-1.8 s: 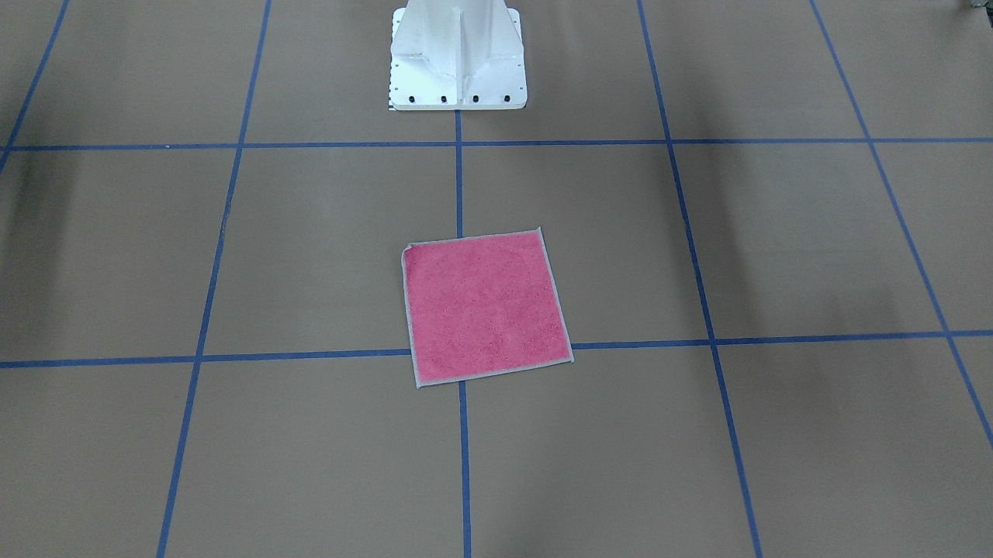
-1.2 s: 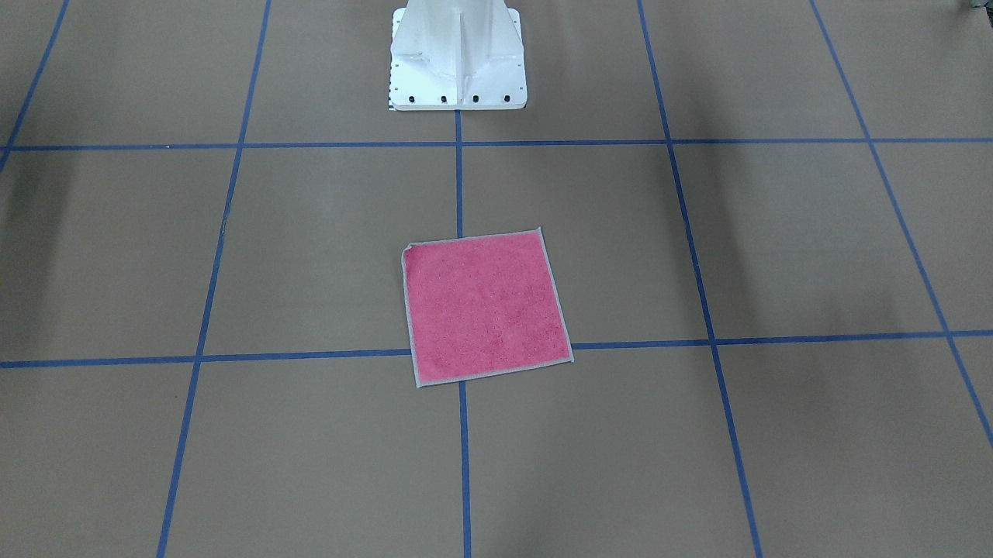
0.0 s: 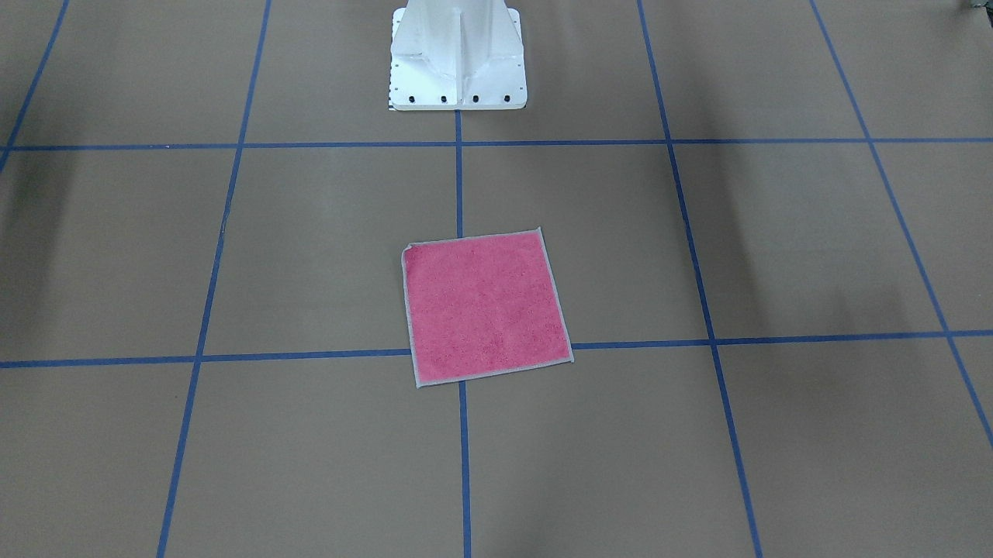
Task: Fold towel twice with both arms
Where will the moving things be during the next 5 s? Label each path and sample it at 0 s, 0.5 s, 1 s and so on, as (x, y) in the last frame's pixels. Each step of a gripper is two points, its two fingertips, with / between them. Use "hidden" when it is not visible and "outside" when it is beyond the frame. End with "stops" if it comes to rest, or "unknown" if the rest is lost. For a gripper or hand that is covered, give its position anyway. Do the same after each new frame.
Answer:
robot's left gripper: outside outside outside outside/(958, 180) (960, 193)/(916, 193) (943, 199)/(897, 197) (935, 200)/(889, 198) (934, 200)/(888, 198) (932, 202)/(886, 200) (919, 203)/(874, 202) (918, 203)/(873, 202)
robot's right gripper: outside outside outside (137, 265)/(89, 259) (307, 253)/(263, 240) (389, 236)/(347, 218) (427, 252)/(392, 231) (428, 251)/(402, 235) (423, 253)/(405, 241) stops

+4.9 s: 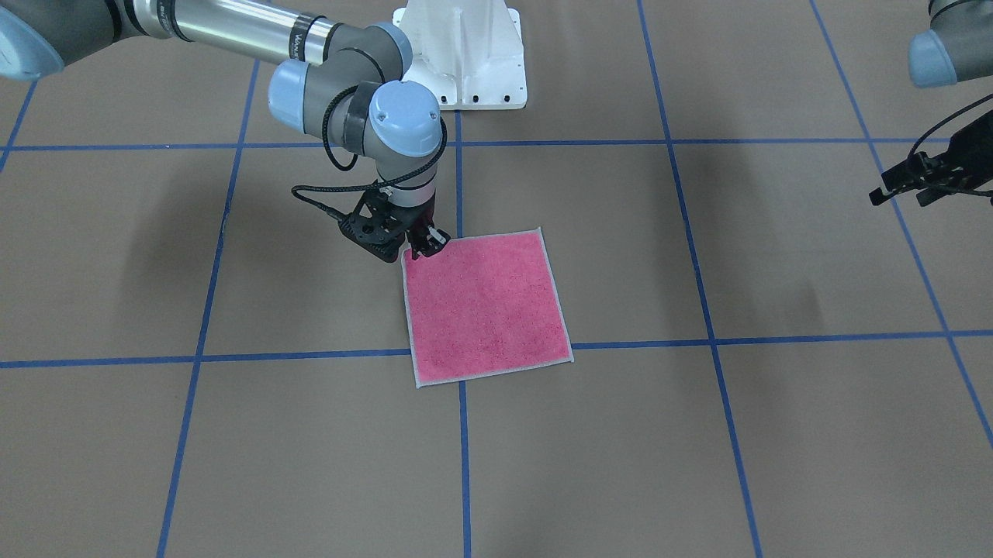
pink and grey towel: (484, 305) (483, 304) (481, 303) (480, 302) (473, 294) (466, 285) (462, 280) stops
robot's left gripper: (918, 203)/(873, 202) (918, 203)/(874, 202) (918, 203)/(874, 201) (916, 206)/(872, 206) (887, 220)/(843, 221) (797, 230)/(754, 237) (663, 221)/(620, 235) (583, 195)/(542, 209) (549, 191)/(512, 202) (539, 198)/(509, 207) (538, 205)/(512, 213)
robot's right gripper: (418, 256)/(402, 246) (413, 255)/(402, 248) (407, 252)/(404, 250) (401, 248)/(400, 248) (386, 236)/(386, 236) (395, 220)/(394, 220) (393, 214)/(393, 214) stops

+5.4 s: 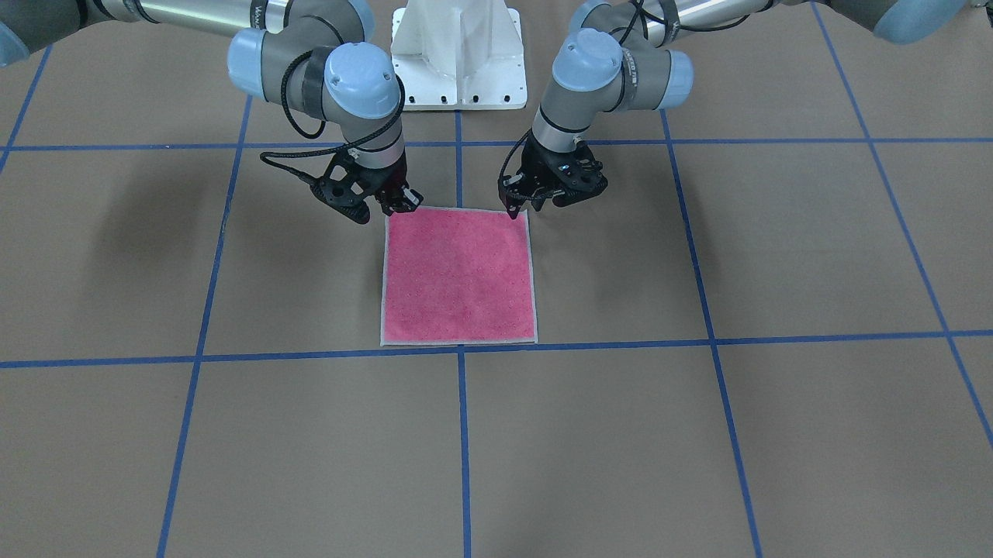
robot's left gripper: (534, 209)/(510, 216) (529, 212)/(514, 217) (526, 213)/(517, 216) (516, 210)/(516, 210) (510, 193)/(510, 193) (518, 214)/(518, 214) (521, 249)/(521, 249) (522, 272)/(522, 272) (526, 290)/(526, 290) (527, 296)/(527, 296) (538, 292)/(521, 301)
robot's right gripper: (391, 212)/(391, 211) (390, 211)/(390, 211) (391, 211)/(390, 211) (391, 210)/(391, 210) (390, 199)/(390, 199) (379, 220)/(378, 220) (385, 270)/(385, 270) (389, 292)/(389, 292) (391, 302)/(390, 302) (391, 310)/(390, 309) (398, 326)/(375, 308)

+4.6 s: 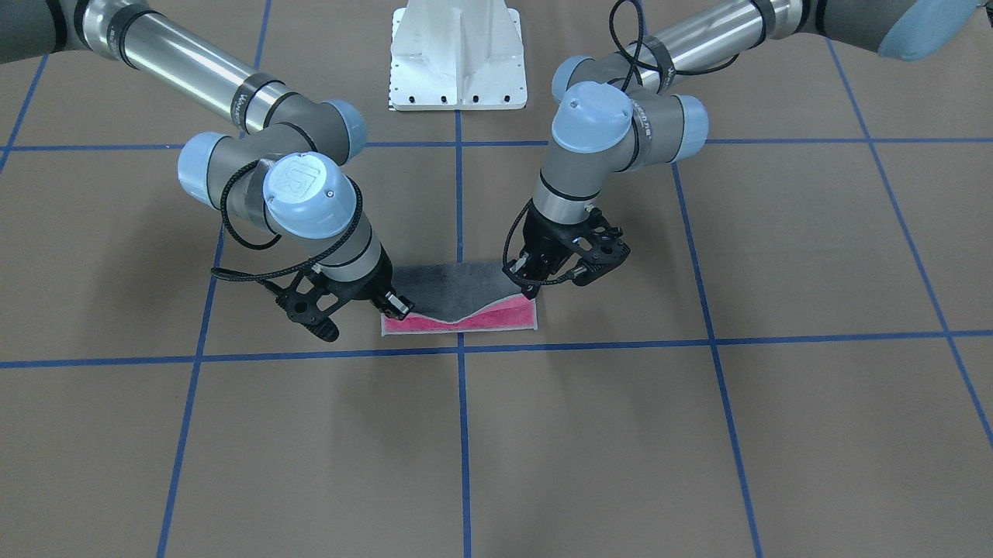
pink and grey towel: (459, 296) (459, 297) (459, 297) (459, 298) (459, 298) (459, 298) (459, 298) (461, 297) (463, 296) (470, 279) (479, 254)
robot's left gripper: (528, 296)/(528, 296) (541, 290)/(520, 302) (557, 277)/(515, 299) (582, 263)/(540, 283) (585, 263)/(543, 283) (585, 263)/(543, 283) (584, 263)/(542, 283) (582, 262)/(540, 282) (581, 262)/(539, 282) (583, 255)/(540, 274) (593, 246)/(551, 265)
robot's right gripper: (391, 312)/(389, 310) (399, 327)/(373, 307) (395, 322)/(354, 291) (389, 298)/(358, 263) (400, 288)/(384, 261) (399, 286)/(387, 264) (398, 283)/(389, 266) (394, 278)/(393, 276) (397, 274)/(397, 273) (422, 239)/(422, 238) (453, 196)/(452, 195)

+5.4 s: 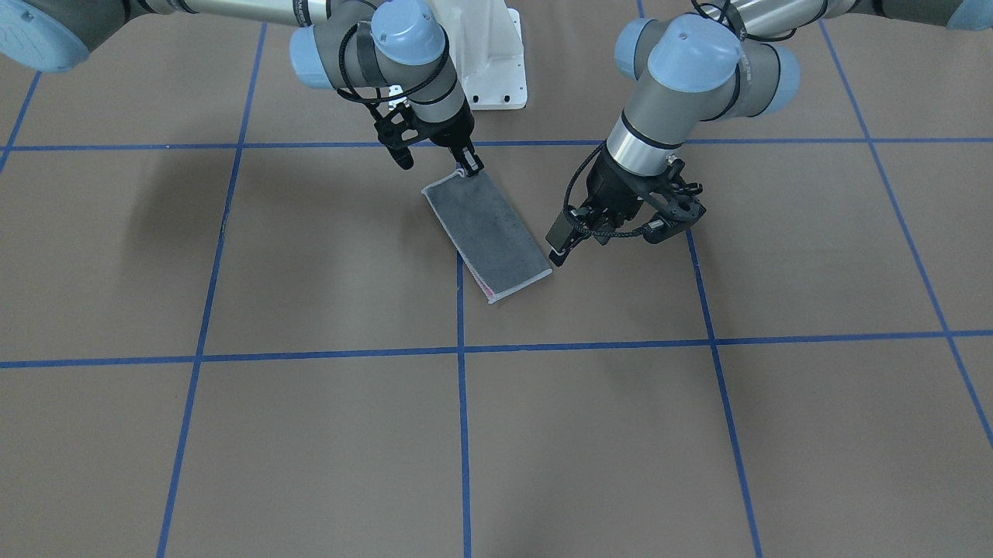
robot's left gripper: (597, 243)/(555, 262) (601, 244)/(560, 263) (601, 244)/(560, 263) (573, 242)/(530, 253) (560, 240)/(522, 244) (564, 255)/(528, 256) (556, 260)/(527, 262) (548, 265)/(524, 266) (552, 266)/(529, 268) stops
robot's right gripper: (474, 174)/(473, 173) (481, 171)/(472, 160) (466, 201)/(441, 169) (414, 259)/(383, 225) (385, 283)/(348, 251) stops

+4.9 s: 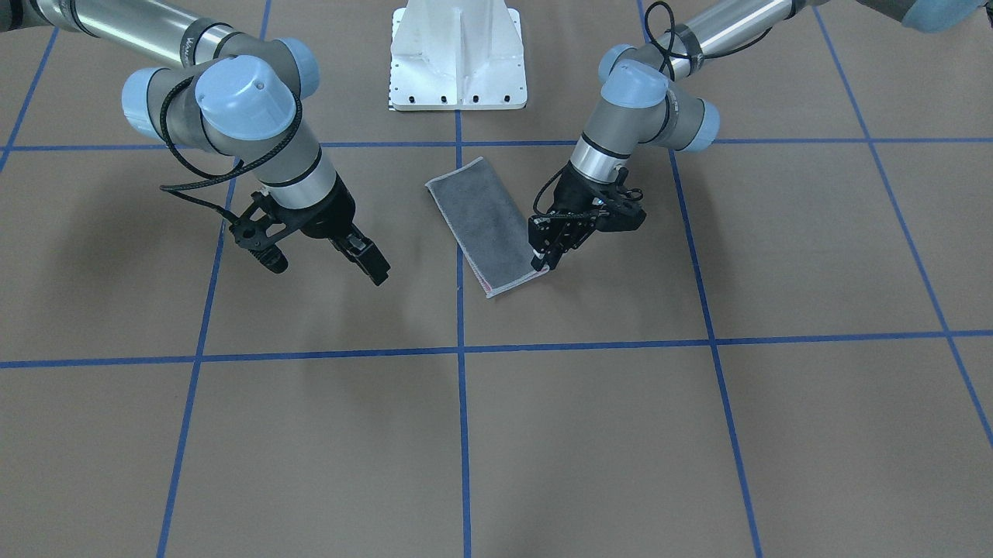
pink and grey towel: (489, 226) (488, 226) (486, 229) (483, 232) (481, 237) (480, 246) (479, 256) stops
robot's left gripper: (548, 268)/(533, 270) (551, 269)/(534, 271) (546, 270)/(540, 271) (540, 272)/(539, 272) (514, 289)/(513, 289) (499, 316)/(487, 317) (555, 286)/(515, 290) (579, 244)/(541, 247) (561, 210)/(525, 213) (542, 199)/(515, 201) (532, 197)/(509, 198)
robot's right gripper: (382, 281)/(346, 249) (382, 280)/(347, 249) (382, 279)/(346, 247) (379, 278)/(343, 247) (373, 277)/(338, 245) (367, 276)/(332, 244) (364, 277)/(329, 245) (359, 279)/(325, 247) (326, 290)/(290, 258) (289, 297)/(251, 267) (285, 297)/(246, 267)

